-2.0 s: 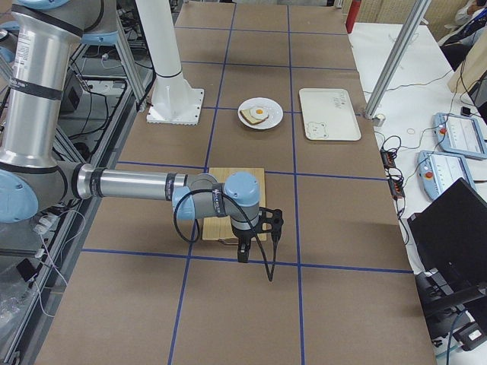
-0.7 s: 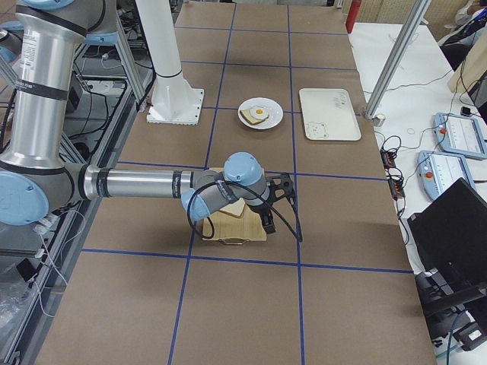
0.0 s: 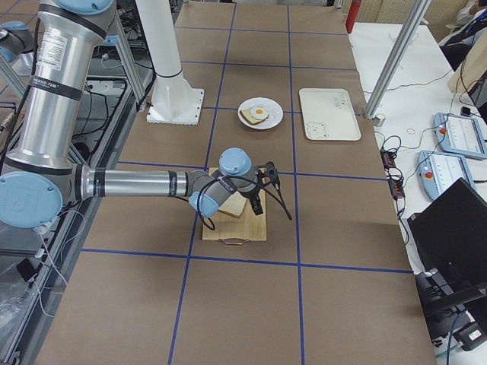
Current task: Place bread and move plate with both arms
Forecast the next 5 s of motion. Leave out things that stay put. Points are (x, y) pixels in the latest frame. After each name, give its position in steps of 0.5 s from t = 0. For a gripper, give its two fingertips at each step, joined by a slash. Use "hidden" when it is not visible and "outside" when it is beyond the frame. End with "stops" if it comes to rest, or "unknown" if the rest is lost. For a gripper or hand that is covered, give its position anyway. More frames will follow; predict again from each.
robot's right gripper: (253, 189)/(261, 210) (244, 195)/(242, 215) (240, 200)/(237, 215) (237, 206)/(234, 219) (236, 207)/(234, 216) (235, 210)/(234, 214) (233, 210)/(233, 211) (233, 200)/(233, 201) (239, 184)/(239, 185) (262, 163)/(262, 164) (277, 140)/(277, 141)

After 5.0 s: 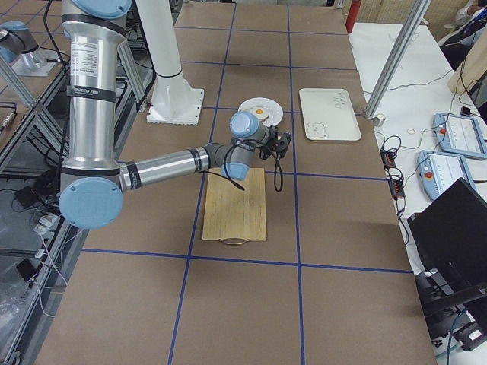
robot's left gripper: outside outside outside outside outside outside outside (281, 4)/(280, 4) (273, 39)/(274, 39) (259, 68)/(260, 67) (252, 92)/(254, 92)
robot's right gripper: (278, 138)/(277, 139) (272, 116)/(272, 117) (258, 113)/(258, 114) (251, 114)/(251, 114) (252, 117)/(251, 118) (263, 112)/(254, 124) (284, 122)/(277, 137) (297, 158)/(297, 176) (278, 208)/(280, 231) (255, 235)/(258, 261) (253, 234)/(256, 260)

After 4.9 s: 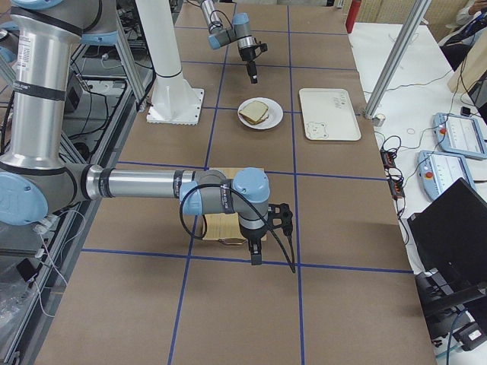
bread slice: (254, 110) (254, 111) (254, 111) (254, 111) (254, 111) (254, 112) (254, 112) (261, 107) (268, 101) (294, 97) (327, 96)
white plate with egg toast: (260, 113) (260, 114) (260, 114) (260, 114) (260, 114) (260, 115) (260, 115) (267, 109) (274, 104) (298, 99) (329, 97)
robot's left gripper: (253, 89)/(255, 88) (252, 99)/(254, 98) (252, 104)/(253, 103) (252, 105)/(253, 104) (252, 106)/(252, 106) (252, 107)/(252, 106) (251, 105)/(252, 105) (251, 103)/(251, 102) (260, 96)/(261, 96) (288, 87)/(289, 87) (313, 92)/(313, 92)

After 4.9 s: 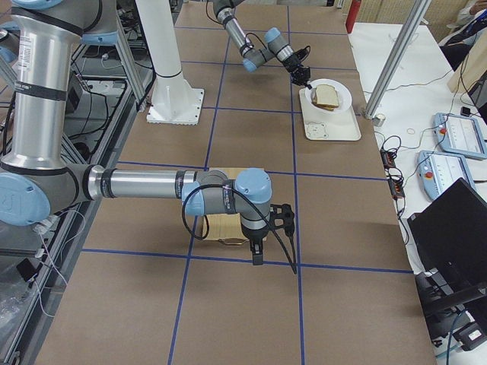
bread slice: (326, 95) (329, 101) (331, 108) stops
white plate with egg toast: (329, 96) (330, 102) (331, 108) stops
robot's left gripper: (309, 90)/(310, 90) (318, 97)/(319, 97) (313, 103)/(315, 102) (300, 99)/(309, 93) (291, 88)/(296, 88) (289, 57)/(288, 65) (296, 21)/(290, 30) outside/(285, 4) outside outside outside

